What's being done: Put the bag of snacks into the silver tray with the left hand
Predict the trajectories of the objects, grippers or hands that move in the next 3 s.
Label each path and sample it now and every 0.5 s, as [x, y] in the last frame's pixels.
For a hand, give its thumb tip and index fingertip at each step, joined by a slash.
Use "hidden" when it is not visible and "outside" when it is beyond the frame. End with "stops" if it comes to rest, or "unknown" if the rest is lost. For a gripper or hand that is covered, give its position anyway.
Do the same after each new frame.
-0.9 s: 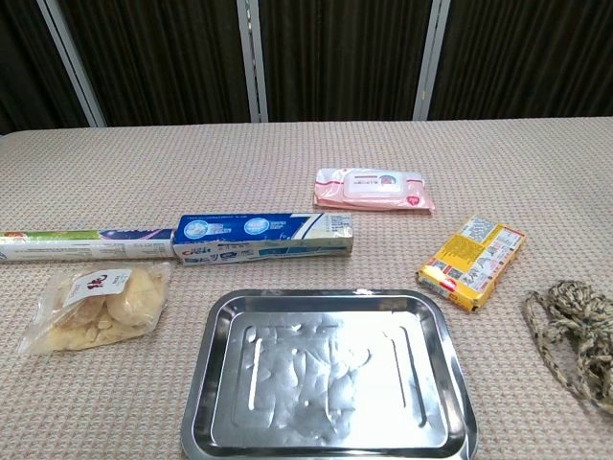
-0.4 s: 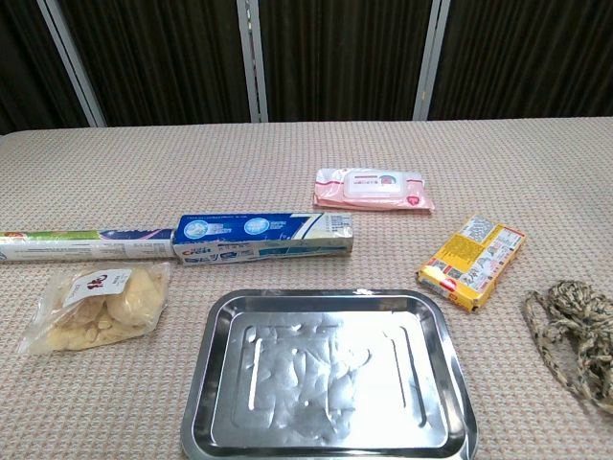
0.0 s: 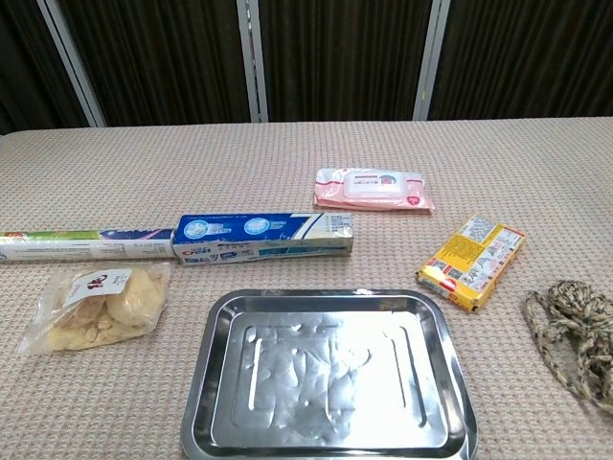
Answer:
clear bag of snacks: [100, 308] [100, 308] [100, 308] [102, 308] [105, 287] [190, 276] [342, 391]
left robot hand: outside [0, 302]/[7, 202] [39, 345]/[113, 252] [81, 332]/[132, 270] [110, 302]/[140, 260] [191, 291]/[226, 255] [311, 352]/[392, 241]

